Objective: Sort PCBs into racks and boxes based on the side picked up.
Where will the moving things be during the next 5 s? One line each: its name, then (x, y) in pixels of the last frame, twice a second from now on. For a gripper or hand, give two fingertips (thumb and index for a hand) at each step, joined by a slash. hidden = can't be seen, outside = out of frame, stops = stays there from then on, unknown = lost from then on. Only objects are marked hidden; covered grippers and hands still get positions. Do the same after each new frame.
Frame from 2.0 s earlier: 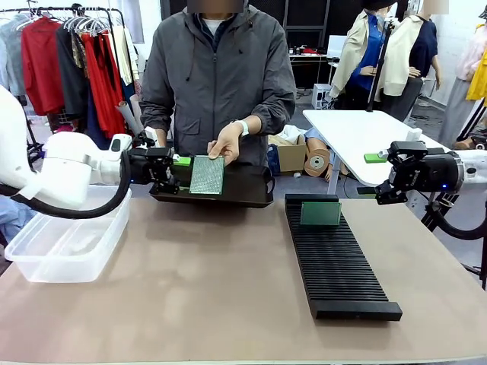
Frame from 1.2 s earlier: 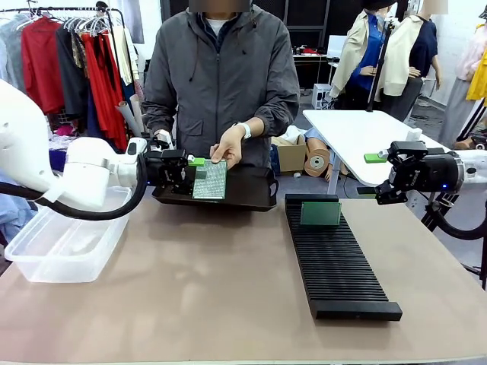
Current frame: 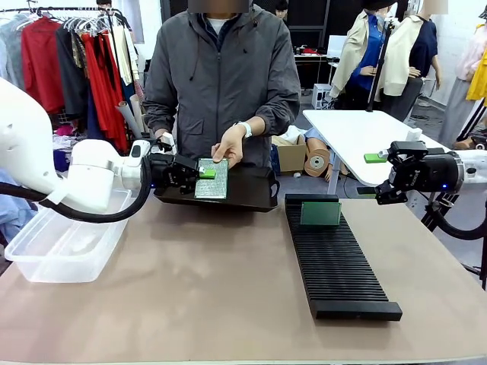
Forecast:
green circuit board: (212, 179) (211, 179) (211, 179) (211, 179) (211, 179) (210, 179) (180, 151) (140, 153) (102, 174) (91, 201) (88, 210)
hand on the right: (215, 160)/(221, 166) (215, 162)/(222, 167) (215, 163)/(222, 167) (229, 166)/(230, 167) (243, 168)/(239, 167) (275, 177)/(282, 186) (271, 179)/(266, 187) (272, 177)/(269, 186) (274, 177)/(270, 185) (278, 180)/(273, 187) (282, 181)/(277, 189)
robot's left gripper: (219, 173)/(220, 180) (219, 176)/(219, 176) (219, 176)/(219, 177) (219, 176)/(219, 177) (219, 176)/(219, 177) (218, 176)/(218, 176) (186, 148)/(186, 149) (146, 152)/(146, 152) (105, 176)/(105, 177) (96, 206)/(95, 206) (94, 211)/(94, 211)

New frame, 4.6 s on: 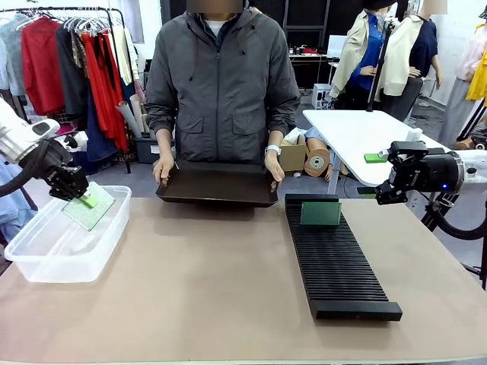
green circuit board: (88, 206) (88, 211) (90, 222) (92, 228) (92, 233) (92, 237) (91, 241) stops
robot's left gripper: (95, 208)/(95, 208) (94, 213)/(93, 213) (96, 225)/(95, 225) (98, 232)/(98, 232) (101, 228)/(94, 231) (98, 209)/(80, 215) (96, 201)/(74, 208) (96, 203)/(74, 210) (95, 202)/(73, 210) (98, 170)/(82, 189) (90, 156)/(82, 183)

